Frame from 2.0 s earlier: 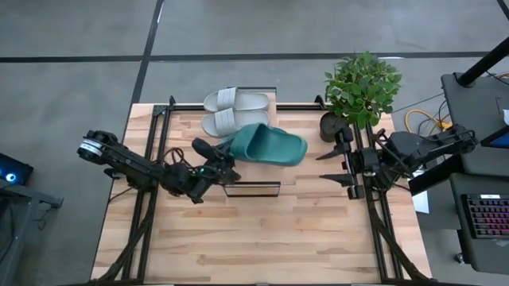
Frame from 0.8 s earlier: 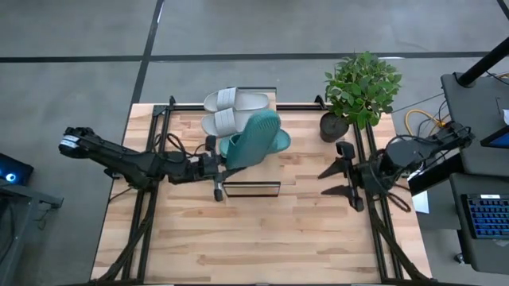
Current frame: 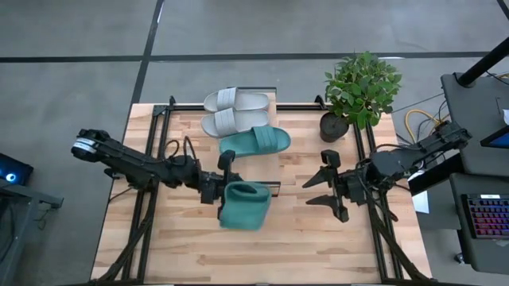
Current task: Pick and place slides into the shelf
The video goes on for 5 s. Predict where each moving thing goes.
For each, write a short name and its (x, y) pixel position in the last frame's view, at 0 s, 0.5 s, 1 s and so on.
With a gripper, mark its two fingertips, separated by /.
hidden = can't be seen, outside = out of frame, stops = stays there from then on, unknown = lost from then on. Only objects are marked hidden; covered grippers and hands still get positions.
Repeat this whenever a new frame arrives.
teal slide sandal: (245, 205) (255, 199) (255, 201) (255, 202) (257, 200) (255, 190) (254, 179) (264, 160) (269, 157) (271, 161) (272, 164)
robot's left gripper: (256, 191)/(256, 193) (265, 184)/(265, 186) (265, 188)/(265, 189) (265, 186)/(265, 187) (266, 183)/(266, 184) (266, 177)/(267, 182) (257, 164)/(257, 178) (226, 156)/(228, 170) (232, 160)/(236, 168) (231, 158)/(236, 167) (238, 164)/(241, 175)
robot's right gripper: (305, 202)/(302, 188) (296, 201)/(294, 187) (281, 200)/(279, 176) (273, 197)/(271, 173) (270, 190)/(269, 185) (270, 187)/(270, 184) (272, 169)/(272, 166) (285, 157)/(286, 154) (295, 160)/(296, 158) (295, 165)/(296, 162) (294, 167)/(295, 165)

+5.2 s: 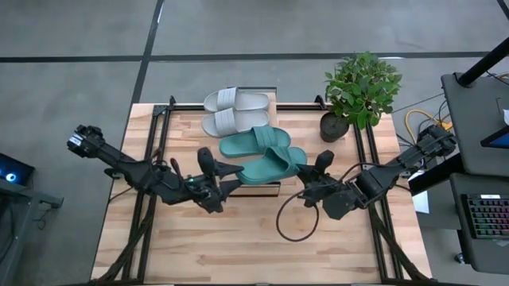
teal slide sandal: (271, 165) (270, 165) (270, 165) (270, 164) (251, 172) (245, 187) (238, 201) (236, 203) (236, 202) stops
robot's left gripper: (243, 167)/(245, 178) (251, 166)/(252, 177) (251, 170)/(251, 177) (251, 172)/(251, 174) (227, 180)/(227, 182) (213, 199)/(213, 200) (208, 206)/(208, 207) stops
robot's right gripper: (294, 168)/(295, 165) (294, 167)/(294, 165) (294, 167)/(294, 165) (293, 168)/(296, 160) (306, 172)/(310, 158) (313, 200)/(313, 186) (304, 203)/(304, 192) (294, 203)/(292, 194) (284, 198)/(283, 190) (281, 201)/(279, 193) (272, 200)/(271, 195)

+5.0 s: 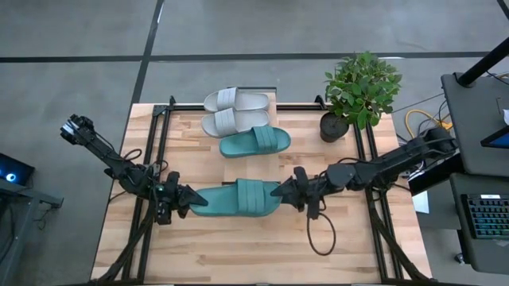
teal slide sandal: (236, 199) (236, 196) (237, 190) (247, 181) (264, 175) (267, 169) stops
robot's left gripper: (207, 204)/(207, 205) (207, 202)/(207, 203) (204, 196)/(205, 199) (198, 168)/(202, 184) (199, 170)/(203, 186) (200, 170)/(204, 186) (201, 171)/(205, 187) stops
robot's right gripper: (272, 200)/(271, 195) (267, 197)/(267, 193) (267, 193)/(267, 192) (273, 182)/(273, 181) (292, 177)/(291, 176) (293, 169)/(293, 168) (293, 165)/(292, 164) (289, 166)/(289, 165) (290, 168)/(288, 165) (289, 164)/(286, 157) (291, 168)/(287, 156)

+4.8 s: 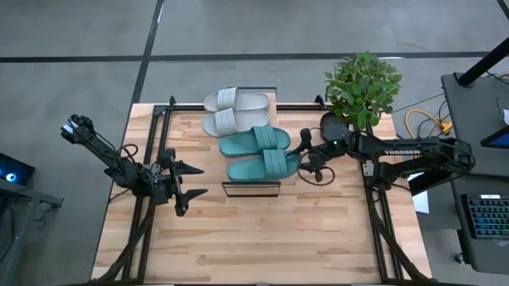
robot's right gripper: (290, 166)/(286, 156) (293, 167)/(290, 154) (298, 164)/(295, 151) (297, 177)/(290, 160) (296, 177)/(288, 158) (300, 182)/(290, 164) (293, 176)/(285, 159) (286, 175)/(278, 159) (285, 171)/(282, 166) (285, 170)/(285, 170) (287, 164)/(287, 164)

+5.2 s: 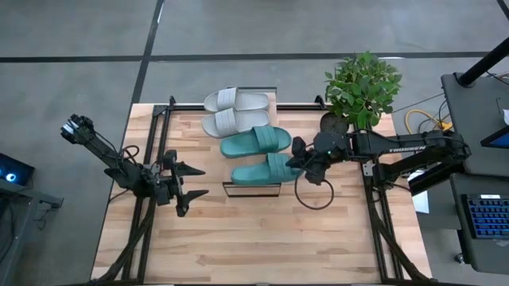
robot's right gripper: (287, 164)/(287, 164) (285, 158)/(285, 158) (286, 160)/(286, 160) (288, 166)/(288, 166) (286, 164)/(283, 159) (285, 158)/(283, 148) (287, 159)/(284, 148) (301, 184)/(296, 174) (298, 180)/(298, 171) (298, 195)/(296, 186) (297, 180)/(296, 173)

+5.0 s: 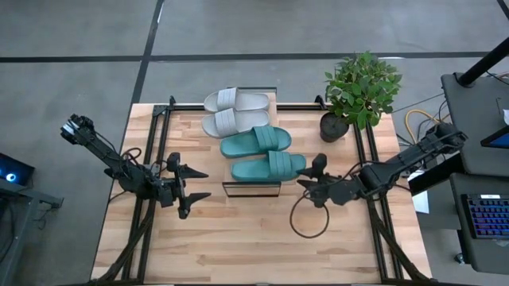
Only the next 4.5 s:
robot's left gripper: (208, 177)/(210, 193) (208, 177)/(211, 193) (209, 178)/(211, 194) (209, 178)/(211, 194) (208, 177)/(211, 194) (218, 195)/(214, 212) (208, 150)/(210, 165) (200, 159)/(200, 160) (200, 170)/(200, 170) (202, 175)/(202, 175)
robot's right gripper: (297, 180)/(296, 173) (295, 176)/(295, 174) (290, 177)/(290, 177) (293, 184)/(292, 178) (292, 181)/(293, 168) (302, 172)/(303, 165) stops

